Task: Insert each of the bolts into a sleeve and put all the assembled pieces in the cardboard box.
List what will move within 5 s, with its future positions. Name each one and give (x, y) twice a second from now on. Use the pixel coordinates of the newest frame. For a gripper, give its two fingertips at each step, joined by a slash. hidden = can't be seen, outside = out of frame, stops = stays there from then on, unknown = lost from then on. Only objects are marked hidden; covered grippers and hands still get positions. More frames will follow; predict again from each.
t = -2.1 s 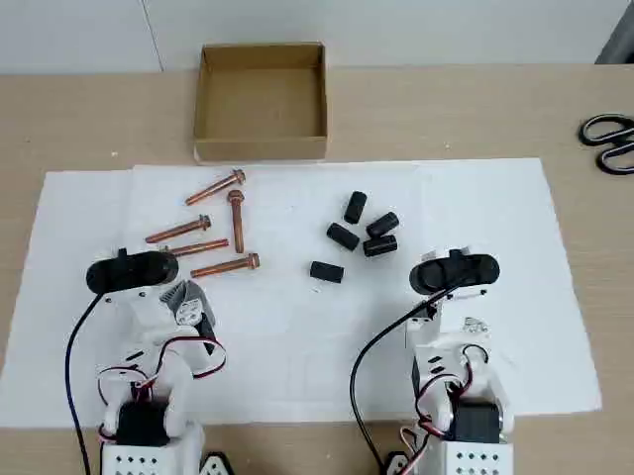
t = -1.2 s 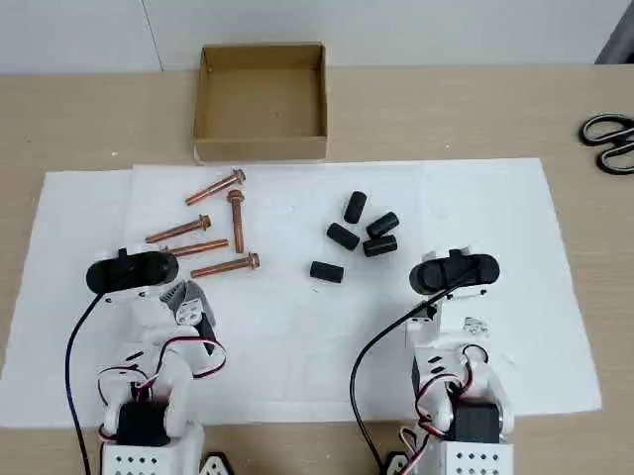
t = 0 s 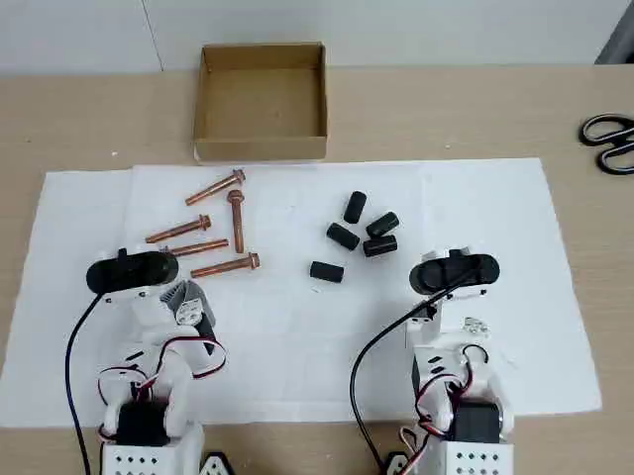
left gripper: (184, 281)/(190, 281) (184, 281)/(190, 281) (197, 275)/(203, 275) (169, 238)/(177, 238) (151, 188)/(160, 188) (157, 174)/(166, 174) (171, 195)/(179, 195) (176, 199)/(184, 199) (177, 198)/(185, 198) (184, 202)/(192, 202) (185, 203)/(193, 203)
right gripper: (424, 263)/(430, 261) (424, 263)/(430, 261) (411, 266)/(417, 264) (434, 257)/(441, 255) (442, 255)/(450, 254) (429, 266)/(437, 261) (411, 279)/(419, 266) (359, 282)/(367, 261) (339, 283)/(347, 257) (331, 274)/(339, 248) (319, 274)/(327, 249)

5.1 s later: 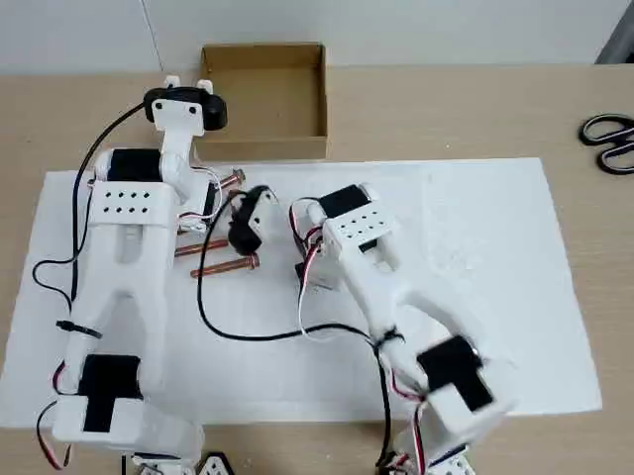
left gripper: (185, 203)/(193, 203) (185, 203)/(193, 203) (185, 203)/(193, 203) (185, 203)/(193, 203) (185, 203)/(193, 203) (180, 193)/(188, 193) (175, 183)/(183, 183) (171, 176)/(180, 177) (176, 178)/(185, 187) (180, 180)/(190, 196) (198, 177)/(209, 195)
right gripper: (316, 275)/(324, 249) (319, 279)/(326, 253) (322, 282)/(328, 256) (322, 280)/(328, 258) (323, 278)/(328, 260) (341, 269)/(347, 251) (358, 259)/(367, 242) (378, 257)/(388, 241) (405, 286)/(418, 271) (432, 316)/(447, 302) (431, 317)/(446, 303)

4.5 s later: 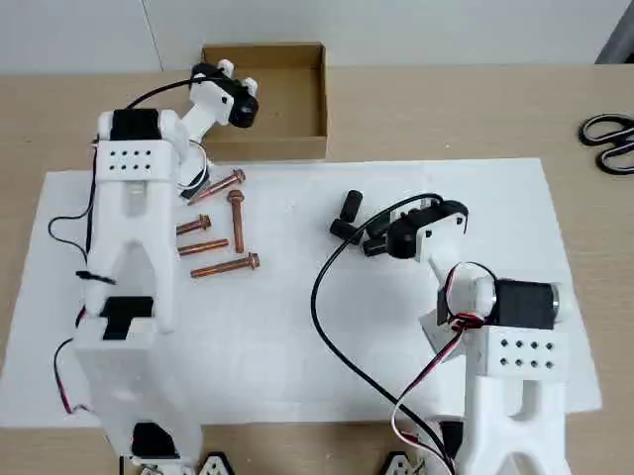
copper bolt: (217, 187) (217, 187) (217, 187) (217, 187) (218, 189) (220, 193) hidden (203, 71) (180, 155) (193, 224) (238, 245)
black sleeve: hidden hidden hidden hidden hidden hidden hidden hidden (416, 308) (399, 303) (370, 296)
left gripper: (180, 180)/(190, 196) (198, 177)/(209, 195) (213, 176)/(225, 194) (222, 176)/(233, 194) (227, 177)/(238, 193) (233, 179)/(242, 193) (234, 143)/(242, 154) (212, 79)/(224, 87) (169, 139)/(187, 144) (175, 204)/(197, 207) (218, 225)/(241, 228)
right gripper: (432, 316)/(447, 302) (431, 317)/(446, 303) (431, 318)/(446, 304) (431, 318)/(446, 304) (431, 318)/(446, 304) (431, 318)/(446, 304) (433, 313)/(448, 299) (428, 303)/(446, 290) (411, 304)/(433, 293) (384, 303)/(409, 293) (354, 297)/(381, 286)

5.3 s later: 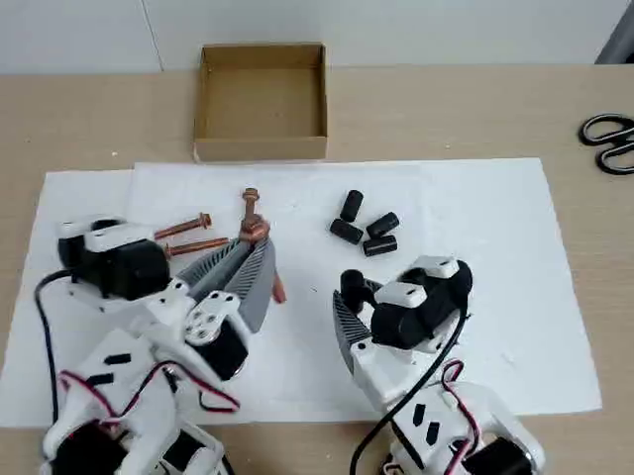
copper bolt: (266, 258) (296, 252) (307, 259) (313, 280) (318, 305) (319, 308) (318, 314) (317, 314) (350, 289) (356, 217) (361, 146)
black sleeve: (353, 291) (325, 308) (320, 313) (321, 315) (321, 318) (319, 315) (319, 318) (318, 318) (351, 295) hidden hidden
left gripper: (244, 237)/(267, 240) (274, 231)/(298, 235) (288, 238)/(311, 243) (296, 262)/(319, 268) (302, 291)/(324, 300) (302, 294)/(338, 333) (298, 270)/(343, 310) (271, 231)/(312, 243) (194, 130)/(206, 131) (188, 152)/(198, 153) (182, 174)/(190, 176)
right gripper: (336, 293)/(364, 281) (309, 312)/(335, 297) (304, 317)/(331, 300) (305, 320)/(330, 301) (307, 323)/(330, 303) (303, 320)/(329, 302) (303, 320)/(330, 302) (301, 319)/(330, 304) (334, 294)/(362, 284) (342, 224)/(367, 216) (350, 154)/(371, 148)

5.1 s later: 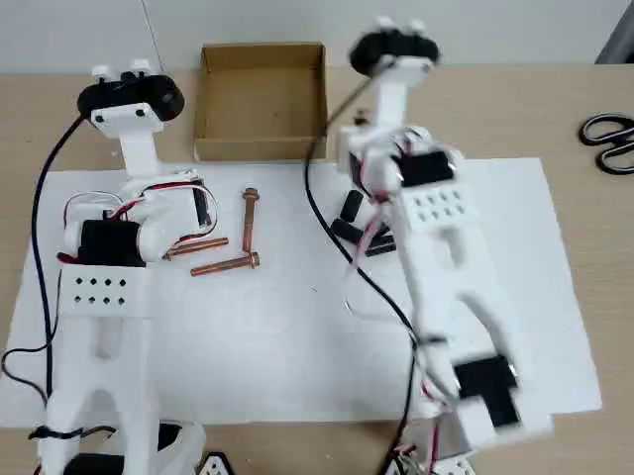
copper bolt: (363, 132) (317, 107) hidden hidden hidden (304, 117) stops
left gripper: (180, 178)/(188, 180) (180, 178)/(188, 180) (180, 178)/(188, 180) (181, 181)/(189, 183) (184, 189)/(191, 191) (186, 196)/(194, 198) (188, 202)/(196, 204) (188, 204)/(196, 206) (190, 210)/(198, 212) stops
right gripper: (352, 141)/(372, 135) (303, 116)/(322, 110) (295, 119)/(314, 113) (297, 127)/(318, 121) (304, 134)/(327, 128) (312, 140)/(336, 134) (304, 157)/(329, 154) (314, 182)/(343, 187) (332, 192)/(362, 198) (336, 198)/(365, 204) (337, 203)/(363, 210)

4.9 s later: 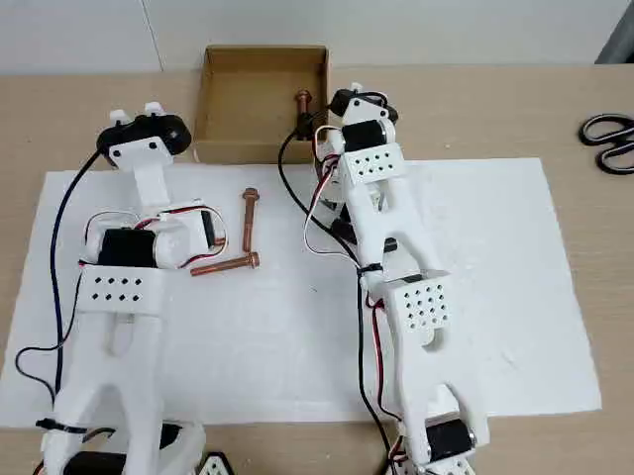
left gripper: (190, 212)/(198, 214) (190, 212)/(198, 214) (190, 212)/(198, 214) (188, 194)/(197, 196) (209, 182)/(221, 184) (234, 181)/(251, 183) (241, 195)/(261, 197) (240, 202)/(261, 204) (239, 205)/(261, 207) (237, 206)/(256, 207) (236, 206)/(251, 207)
right gripper: (336, 203)/(364, 210) (342, 205)/(363, 211) (344, 205)/(363, 211) (349, 185)/(368, 191) (382, 192)/(401, 198) (405, 212)/(424, 218) (412, 225)/(430, 231) (412, 227)/(431, 233) stops

